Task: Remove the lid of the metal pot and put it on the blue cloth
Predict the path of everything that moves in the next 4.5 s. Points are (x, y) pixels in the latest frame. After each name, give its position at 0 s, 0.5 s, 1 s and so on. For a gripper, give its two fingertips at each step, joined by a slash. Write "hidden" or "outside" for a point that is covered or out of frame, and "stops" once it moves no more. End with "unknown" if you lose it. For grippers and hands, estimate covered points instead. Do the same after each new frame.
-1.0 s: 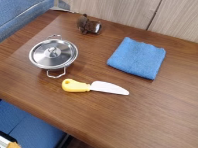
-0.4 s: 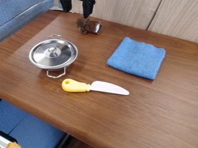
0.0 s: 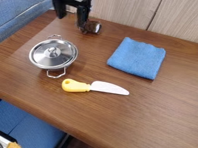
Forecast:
metal pot lid: (53, 54) (53, 54) (53, 54) (53, 54) (52, 55) (52, 54) (59, 47) (82, 38) (122, 48) (135, 54)
black robot gripper: (61, 18)/(80, 26) (46, 35)/(68, 43) (38, 48)/(60, 56) (41, 50)/(60, 57) (46, 51)/(58, 55) (50, 50)/(57, 53) (58, 42)/(65, 45) (80, 34)/(87, 36) (120, 44)/(127, 47) (134, 50)/(140, 54)

